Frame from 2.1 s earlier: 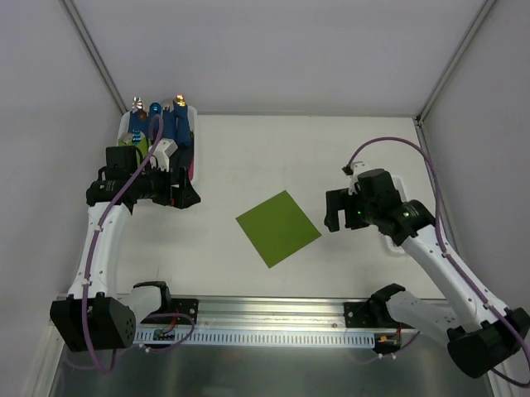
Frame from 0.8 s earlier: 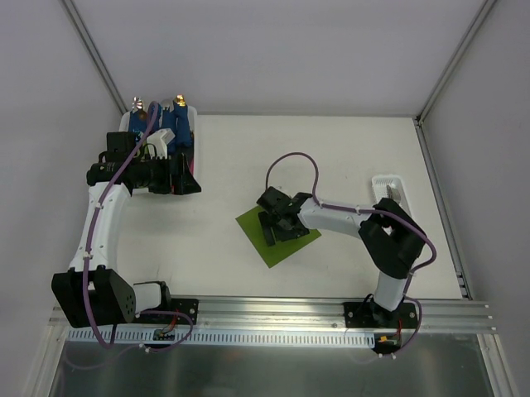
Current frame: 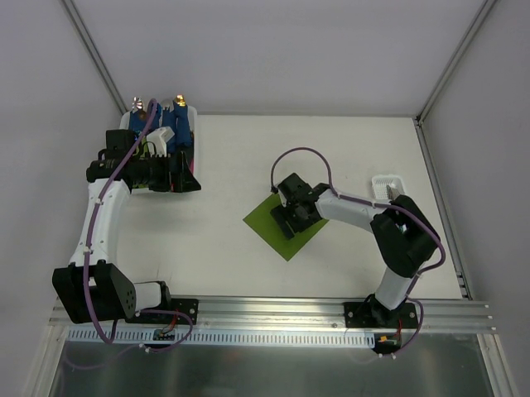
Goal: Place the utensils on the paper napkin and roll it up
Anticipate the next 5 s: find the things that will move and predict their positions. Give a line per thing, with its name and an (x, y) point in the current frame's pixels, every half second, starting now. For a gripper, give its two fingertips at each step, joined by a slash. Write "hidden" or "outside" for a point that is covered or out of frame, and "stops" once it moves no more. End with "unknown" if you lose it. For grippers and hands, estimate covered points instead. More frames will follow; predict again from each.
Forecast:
silver knife: (393, 216) (393, 216) (393, 216) (393, 216) (393, 216) (393, 216) (392, 216) (392, 212) (392, 199) (340, 194) (294, 205)
fork with teal handle: (397, 217) (397, 217) (397, 217) (397, 217) (397, 217) (397, 217) (398, 217) (401, 217) (408, 216) (400, 218) hidden
robot's left gripper: (179, 185)/(200, 186) (180, 181)/(200, 183) (183, 180)/(202, 181) (184, 181)/(203, 181) (184, 182)/(202, 181) (183, 182)/(201, 181) (183, 182)/(201, 181) (183, 182)/(201, 181) (182, 182)/(201, 181) (178, 180)/(198, 178) (169, 183)/(192, 178)
robot's right gripper: (288, 237)/(305, 226) (289, 216)/(308, 206) (386, 195)/(401, 198) (398, 216)/(405, 217) (393, 217)/(400, 218) (392, 217)/(398, 219) (390, 220)/(395, 221) (392, 219)/(393, 219) (397, 203)/(397, 203) (338, 199)/(338, 199) (290, 212)/(290, 212)

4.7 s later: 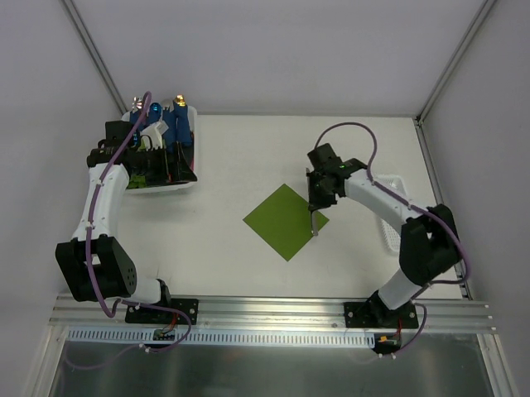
silver knife: (311, 202) (283, 207) (267, 211) (267, 211) (267, 211) (267, 211) (267, 211) (269, 208) (284, 209) (288, 213) (288, 212)
robot's right gripper: (312, 208)/(312, 208) (287, 212)/(287, 212) (262, 205)/(268, 204) (268, 207)/(273, 205) (266, 212)/(271, 210) (266, 216)/(271, 214) (270, 215)/(271, 214) (270, 211)/(271, 211) (287, 208)/(288, 207) (289, 215)/(290, 215) (289, 215)/(290, 215)

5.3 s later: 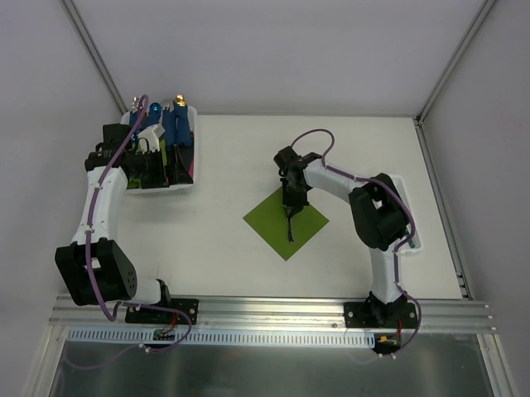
robot's right gripper: (290, 215)/(291, 215) (287, 214)/(288, 214) (286, 214)/(287, 214) (286, 213)/(288, 213) (281, 201)/(287, 203) (381, 191)/(388, 193) (394, 205)/(403, 205) (394, 212)/(403, 212) stops

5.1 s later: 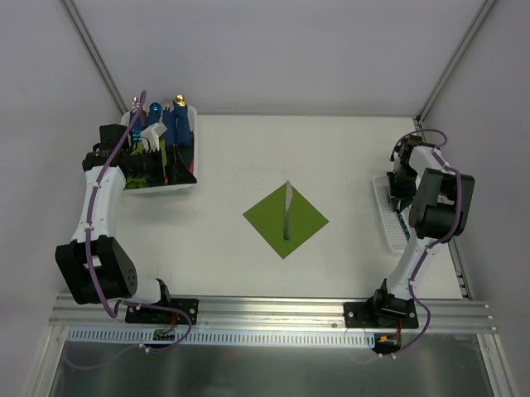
fork with teal handle: (400, 218) (396, 217) (358, 206) (296, 199) (280, 201) (280, 206) stops
robot's left gripper: (178, 181)/(196, 179) (178, 181)/(196, 179) (176, 179)/(195, 177) (165, 180)/(188, 174) (162, 186)/(185, 180) (162, 188)/(186, 182) (162, 188)/(186, 182) (162, 188)/(186, 182) (163, 190)/(187, 183) (165, 189)/(189, 183) (224, 194)/(241, 196)
robot's right gripper: (396, 210)/(400, 210) (396, 211)/(397, 211) (401, 165)/(402, 165) (298, 190)/(299, 190) (280, 192)/(281, 192) (283, 200)/(284, 201) (284, 203)/(285, 203) (284, 203)/(286, 203) (285, 201)/(287, 201) (280, 197)/(287, 197) (313, 185)/(328, 188)

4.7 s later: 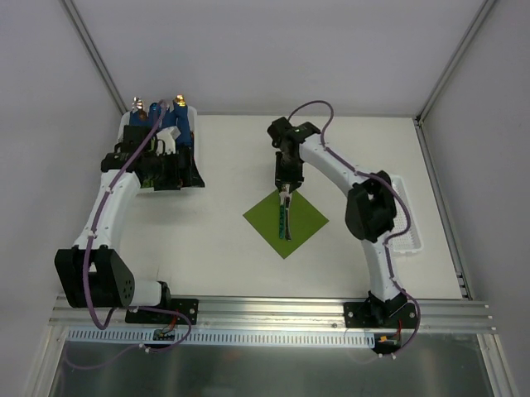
robot's left gripper: (182, 187)/(204, 184) (250, 209)/(260, 217) (271, 249)/(270, 257) (280, 254)/(278, 260) (286, 255)/(284, 261) (287, 257)/(285, 261) (287, 258)/(287, 259) (288, 259)/(288, 259) (293, 243)/(293, 243) (289, 227)/(289, 227) (286, 226)/(286, 226)
robot's right gripper: (283, 190)/(290, 191) (324, 213)/(339, 216) (340, 220)/(351, 226) (342, 223)/(352, 229) (340, 221)/(354, 230) (340, 217)/(362, 231) (340, 219)/(361, 231) (343, 222)/(356, 229) (341, 223)/(353, 230) (332, 227)/(338, 230) (300, 235)/(302, 236)

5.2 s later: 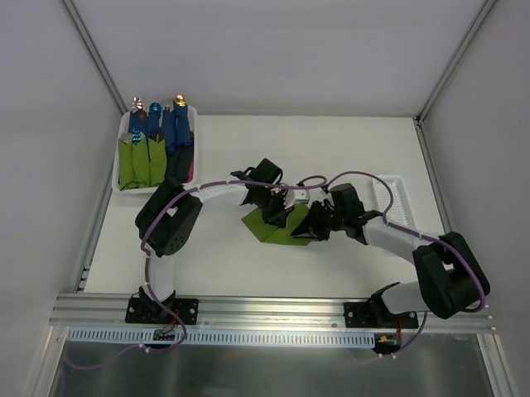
robot's left gripper: (286, 227)/(286, 227) (286, 225)/(286, 225) (280, 210)/(281, 213) (276, 232)/(277, 234) (273, 238)/(275, 239) (272, 237)/(273, 237) (272, 237)/(272, 237) (272, 237)/(273, 237) (271, 235)/(272, 235) (271, 234)/(272, 235) (260, 221)/(266, 223)
robot's right gripper: (292, 234)/(293, 235) (289, 241)/(289, 241) (288, 241)/(288, 241) (288, 241)/(288, 241) (288, 241)/(288, 241) (288, 241)/(288, 241) (289, 239)/(290, 240) (279, 220)/(280, 220) (279, 225)/(279, 225) stops

